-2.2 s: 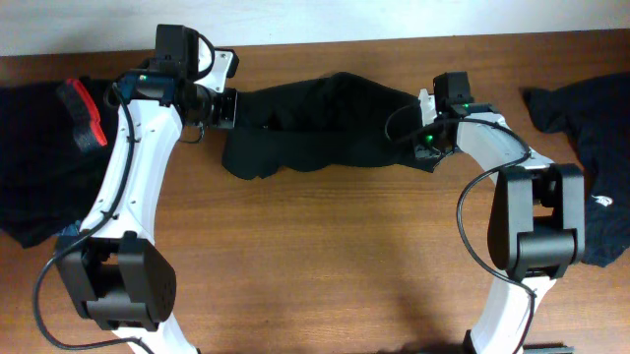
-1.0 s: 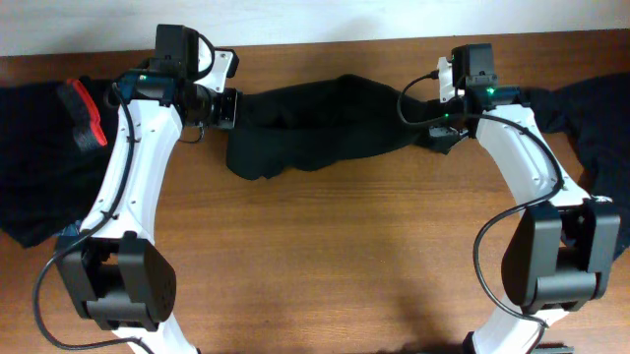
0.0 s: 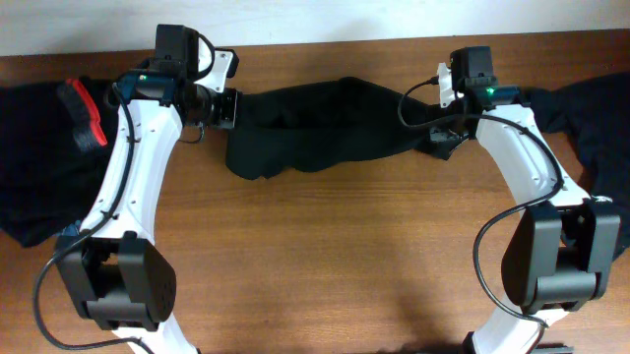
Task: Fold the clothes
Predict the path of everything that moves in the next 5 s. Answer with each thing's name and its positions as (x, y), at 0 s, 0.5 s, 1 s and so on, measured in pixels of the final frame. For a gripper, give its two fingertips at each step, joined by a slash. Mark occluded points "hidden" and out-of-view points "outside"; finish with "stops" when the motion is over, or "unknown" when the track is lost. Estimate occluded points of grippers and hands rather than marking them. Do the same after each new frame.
black T-shirt: (325, 126) (325, 126) (330, 128) (333, 129) (333, 129) (333, 129) (342, 124) (352, 120) (345, 123) (341, 127) (339, 124)
robot's left gripper: (235, 111)/(235, 111) (235, 111)/(235, 111) (235, 111)/(235, 111) (235, 111)/(235, 111) (235, 111)/(235, 111) (235, 111)/(235, 111) (234, 106)/(234, 106) (216, 79)/(216, 79) (215, 79)/(215, 79) (173, 53)/(173, 53) (185, 38)/(185, 38)
robot's right gripper: (442, 125)/(445, 125) (444, 125)/(445, 125) (441, 126)/(448, 124) (443, 160)/(450, 159) (437, 172)/(447, 170) (438, 167)/(452, 165) (452, 144)/(452, 144) (498, 91)/(498, 91) (499, 92)/(499, 92) (562, 58)/(562, 58) (533, 35)/(533, 35)

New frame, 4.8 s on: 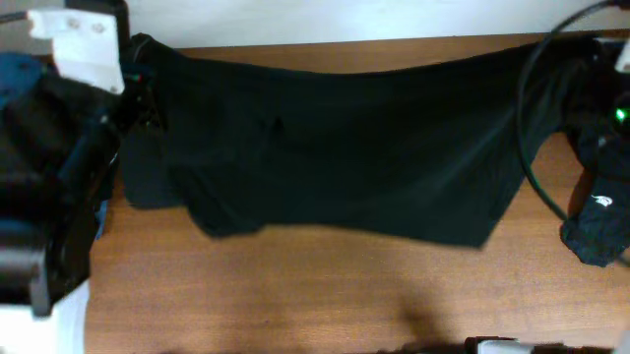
black T-shirt: (346, 145) (327, 94) (312, 76) (330, 132) (330, 139) (330, 142) (330, 144) (330, 145) (330, 145) (312, 144) (305, 144)
robot's left gripper: (157, 44)/(157, 44) (188, 2)/(188, 2) (206, 94)/(206, 94) (227, 165)/(227, 165) (241, 169)/(241, 169) (213, 172)/(245, 176) (207, 117)/(215, 118) (205, 134)/(233, 135) (201, 122)/(237, 123) (201, 138)/(201, 138) (177, 138)/(197, 139)
robot's right gripper: (581, 44)/(581, 44) (488, 13)/(489, 13) (485, 89)/(486, 89) (469, 173)/(470, 173) (472, 174)/(472, 174) (491, 174)/(499, 173) (461, 153)/(462, 153) (433, 164)/(446, 163) (432, 186)/(436, 186) stops

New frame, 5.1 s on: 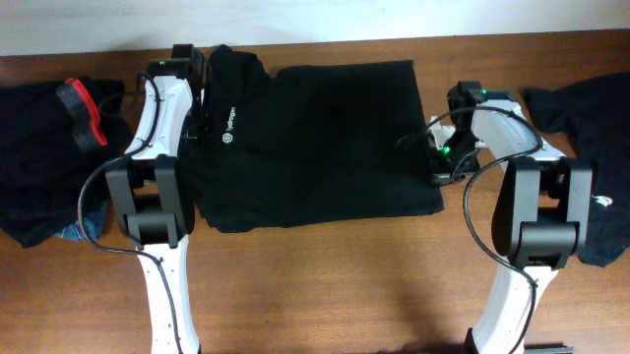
black T-shirt: (304, 144) (304, 144) (315, 146) (332, 149) (333, 147) (335, 143) (335, 143) (335, 143) (338, 141) stops
robot's left gripper: (174, 140)/(200, 141) (155, 137)/(203, 134) (162, 184)/(206, 172) (213, 176)/(245, 158) (226, 146)/(226, 146) (252, 120)/(282, 116) (208, 163)/(247, 157) (211, 190)/(250, 184) (254, 189)/(254, 189) (301, 151)/(322, 153) (214, 153)/(248, 151)
robot's right gripper: (435, 183)/(435, 183) (417, 163)/(417, 163) (424, 189)/(424, 189) (450, 188)/(450, 188) stops

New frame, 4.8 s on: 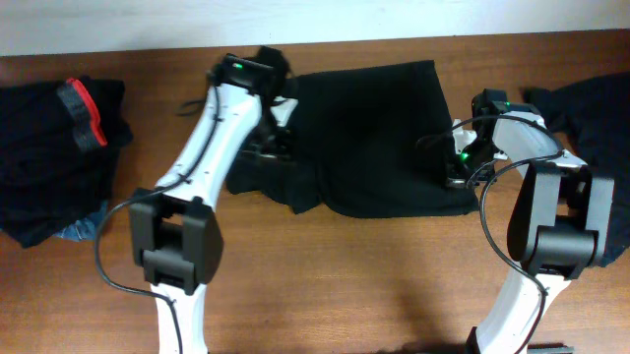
robot's left gripper: (264, 160)/(296, 164) (176, 155)/(210, 148) (183, 163)/(216, 169) (193, 154)/(224, 170) (209, 147)/(209, 147) (167, 81)/(195, 91) (182, 114)/(213, 125) (209, 122)/(226, 131) (213, 159)/(213, 159) (177, 175)/(178, 175) (184, 165)/(217, 168)

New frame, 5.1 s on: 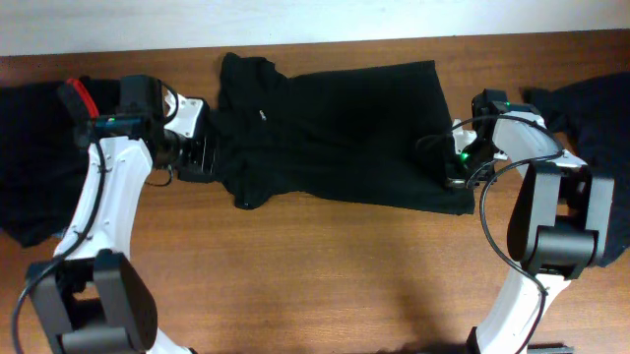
black T-shirt: (337, 136) (338, 136) (338, 136) (337, 140) (336, 149) stops
robot's left gripper: (190, 154)/(221, 157) (238, 183)/(259, 182) (233, 186)/(255, 184) (253, 218)/(253, 218) (235, 245)/(255, 241) (226, 227)/(248, 225) (221, 220)/(247, 218) stops
robot's right gripper: (450, 189)/(450, 189) (450, 189)/(450, 189) (450, 189)/(450, 189) (450, 189)/(450, 189) (450, 189)/(450, 189) (463, 191)/(463, 191) (478, 204)/(491, 209) (464, 214)/(477, 220) (465, 212)/(474, 216) (470, 210)/(470, 210) (473, 211)/(473, 211)

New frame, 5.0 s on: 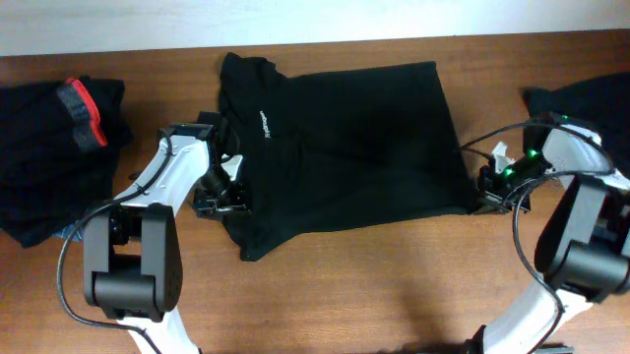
black T-shirt: (336, 149) (336, 148) (336, 148) (336, 148) (334, 142) (333, 137) (331, 134) stops
robot's left gripper: (220, 217)/(249, 215) (221, 218)/(256, 214) (230, 238)/(259, 232) (247, 231)/(247, 231) (238, 198)/(238, 198) (233, 164)/(233, 164) (231, 143)/(235, 142) (222, 153)/(234, 151) (231, 173)/(246, 171) (243, 180)/(244, 180) (243, 139)/(243, 139)
robot's right gripper: (473, 211)/(473, 211) (479, 202)/(479, 202) (479, 201)/(479, 202) (479, 202)/(479, 202) (479, 200)/(479, 200) (481, 184)/(482, 184) (460, 161)/(460, 161) (468, 160)/(468, 161) (464, 163)/(464, 163) stops

